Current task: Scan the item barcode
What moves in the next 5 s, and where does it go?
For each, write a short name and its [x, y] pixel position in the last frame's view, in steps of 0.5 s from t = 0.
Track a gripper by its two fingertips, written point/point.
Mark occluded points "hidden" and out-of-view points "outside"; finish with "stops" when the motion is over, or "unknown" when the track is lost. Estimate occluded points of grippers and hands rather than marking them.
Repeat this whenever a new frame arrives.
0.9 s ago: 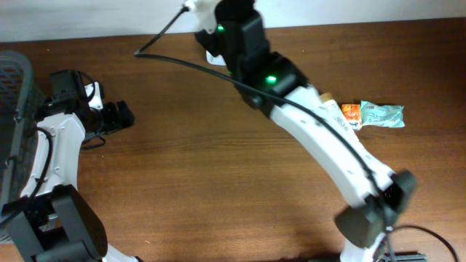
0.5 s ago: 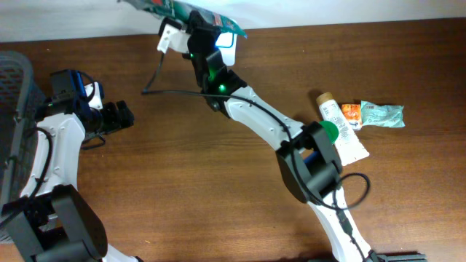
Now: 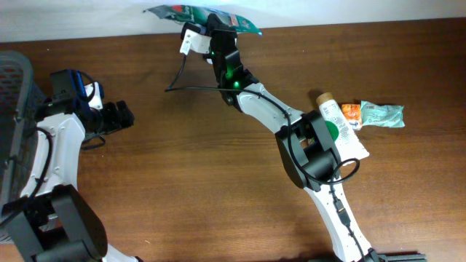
green 3M packet: [203, 17] [200, 17] [203, 22] hidden [348, 120] [346, 121] [346, 124] stops
robot's right gripper: [210, 19]/[210, 18] [207, 17]/[207, 17] [212, 25]/[212, 25] [255, 48]/[255, 48] [360, 113]/[361, 113] [327, 135]/[354, 128] [341, 84]/[382, 80] [368, 98]/[421, 90] [371, 86]/[427, 73] [344, 106]/[392, 95] [324, 153]/[365, 142]

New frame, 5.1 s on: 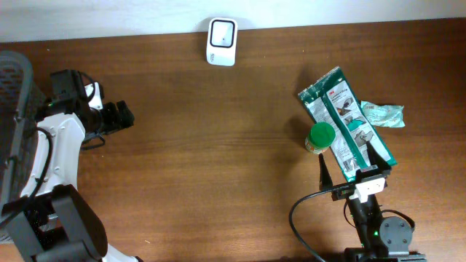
robot's left gripper: [97, 132]/[129, 119] [97, 131]/[129, 119] [97, 131]/[129, 119] [119, 112]/[154, 106] [132, 92]/[174, 95] [117, 160]/[158, 160] [117, 169]/[158, 169] stops
robot's right gripper: [322, 155]/[363, 144] [317, 162]/[355, 150] stops

